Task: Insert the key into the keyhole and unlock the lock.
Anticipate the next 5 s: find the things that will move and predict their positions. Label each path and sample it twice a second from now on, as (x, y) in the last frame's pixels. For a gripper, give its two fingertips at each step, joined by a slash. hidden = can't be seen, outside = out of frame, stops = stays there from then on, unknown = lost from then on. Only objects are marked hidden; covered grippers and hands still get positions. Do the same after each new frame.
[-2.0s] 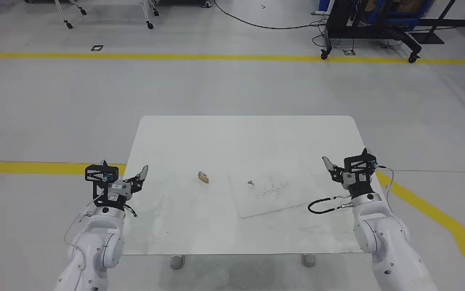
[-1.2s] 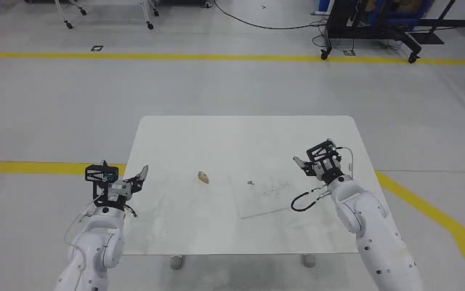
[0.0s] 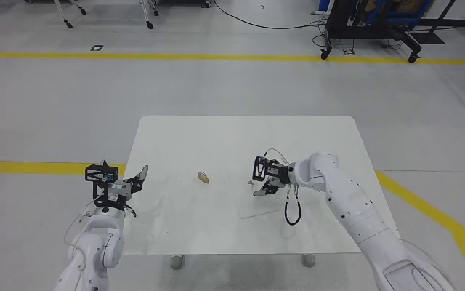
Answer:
small silver key: (251, 183) hidden hidden hidden (241, 182) (242, 173) (247, 165) (246, 161) (246, 161) (245, 160) (242, 156)
white sheet of paper: (267, 189) (267, 189) (266, 189) (265, 187) (260, 190) (259, 181) (261, 175) (260, 176) (262, 184) (264, 192) (265, 196)
robot's left gripper: (104, 162)/(151, 167) (104, 162)/(151, 167) (104, 162)/(151, 167) (104, 162)/(151, 167) (104, 162)/(151, 167) (105, 162)/(151, 167) (176, 136)/(213, 159) (203, 133)/(231, 159) (206, 133)/(233, 157) (158, 116)/(199, 138) (144, 125)/(186, 144)
robot's right gripper: (254, 198)/(259, 161) (251, 193)/(252, 171) (249, 183)/(249, 183) (246, 181)/(246, 181) (241, 184)/(241, 184) (242, 174)/(242, 173) (246, 165)/(246, 164) (246, 162)/(246, 161) stops

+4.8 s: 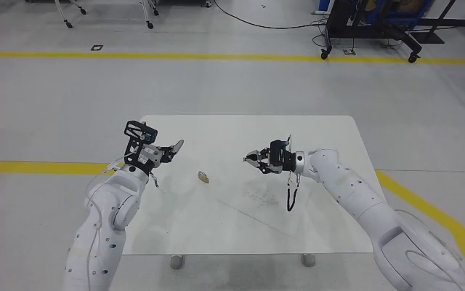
small silver key: (245, 160) (240, 151) (234, 144) (222, 147) (219, 149) (218, 152) (217, 154) (218, 156) (218, 158) (221, 168) (225, 181)
robot's left gripper: (144, 125)/(186, 144) (153, 123)/(193, 145) (166, 134)/(185, 146) (196, 142)/(183, 138) (211, 153)/(213, 157) (216, 155)/(217, 157) (215, 154)/(217, 156) (216, 155)/(217, 155) (216, 156)/(217, 156) (221, 173)/(222, 173) (225, 188)/(225, 189)
robot's right gripper: (244, 160)/(244, 160) (241, 150)/(241, 149) (236, 142)/(236, 141) (223, 147)/(223, 147) (223, 146)/(223, 146) (219, 150)/(219, 150) (217, 152)/(217, 152) (217, 151)/(217, 151) (223, 151)/(218, 149) (236, 160)/(237, 156) (228, 180)/(229, 179)

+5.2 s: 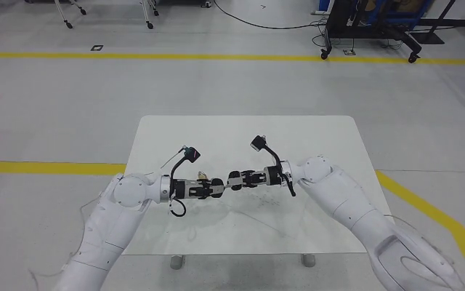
small silver key: (227, 186) (227, 188) (234, 173) (256, 154) (267, 146) stops
robot's left gripper: (225, 189)/(225, 189) (225, 189)/(226, 189) (222, 185)/(228, 191) (216, 183)/(226, 194) (209, 172)/(227, 193) (208, 154)/(224, 191) (194, 155)/(210, 191) (198, 155)/(212, 190) (203, 155)/(215, 190) (202, 158)/(209, 192) (205, 170)/(207, 183)
robot's right gripper: (227, 182)/(228, 181) (227, 186)/(227, 186) (231, 178)/(231, 178) (269, 145)/(269, 145) stops

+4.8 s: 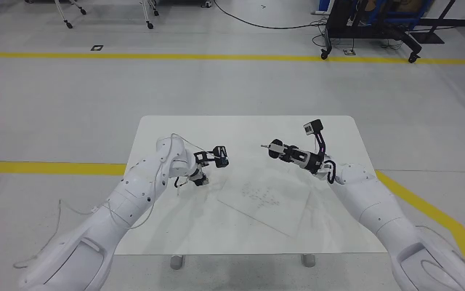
brass padlock: (203, 177) (204, 178) (205, 179) (203, 178) (214, 175) (206, 171) (204, 176) (205, 179) (210, 177) (215, 175) (216, 173)
robot's left gripper: (203, 166)/(207, 187) (205, 178)/(206, 178) (207, 179)/(207, 180) (203, 179)/(203, 179) (213, 174)/(213, 175) (208, 169)/(209, 169) (206, 177)/(206, 177) (205, 178)/(205, 179) (213, 173)/(213, 173) (216, 173)/(216, 174) (212, 171)/(212, 171)

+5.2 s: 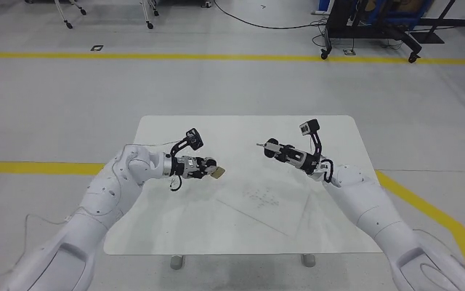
small silver key: (262, 145) (253, 146) (254, 140) (239, 156) (226, 169) (220, 169) (232, 155) (239, 150) (241, 148) (243, 146) (250, 142)
brass padlock: (216, 172) (225, 178) (238, 162) (232, 154) (228, 147) (232, 149) (236, 147) (237, 150) (238, 154) (238, 157) (244, 169)
robot's left gripper: (217, 169)/(218, 169) (225, 175)/(225, 175) (235, 156)/(235, 156) (227, 144)/(227, 144) (226, 143)/(225, 143) (229, 145)/(228, 144) (231, 148)/(230, 148) (229, 149)/(229, 149) (234, 153)/(233, 152) (240, 159)/(240, 159) (246, 167)/(246, 167)
robot's right gripper: (264, 144)/(264, 144) (255, 145)/(255, 145) (257, 139)/(257, 139) (255, 138)/(255, 138) (231, 167)/(231, 167) (222, 167)/(222, 167) (236, 155)/(236, 155) (246, 148)/(246, 148) (251, 144)/(251, 144) (248, 144)/(248, 144) (267, 136)/(266, 136)

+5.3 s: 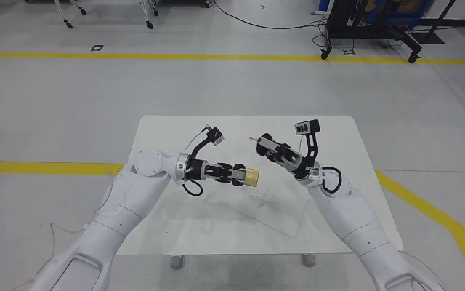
small silver key: (255, 140) (245, 147) (248, 146) (235, 159) (239, 154) (252, 152) (256, 162) (257, 171) (251, 175) (245, 179) (243, 183)
brass padlock: (248, 177) (240, 166) (241, 172) (229, 170) (230, 167) (230, 161) (233, 170) (235, 177) (235, 179) stops
robot's left gripper: (248, 176)/(248, 176) (234, 159)/(234, 159) (240, 171)/(240, 170) (237, 163)/(237, 163) (237, 159)/(237, 159) (233, 149)/(233, 149) (240, 161)/(240, 160) (240, 170)/(240, 170) (239, 177)/(239, 176) (241, 177)/(241, 176) (243, 181)/(243, 181)
robot's right gripper: (259, 139)/(258, 139) (249, 145)/(249, 145) (251, 146)/(251, 146) (237, 157)/(237, 157) (242, 152)/(242, 152) (260, 151)/(260, 151) (259, 149)/(259, 150) (259, 170)/(259, 170) (248, 181)/(248, 180) (245, 182)/(245, 182) (243, 188)/(243, 188)

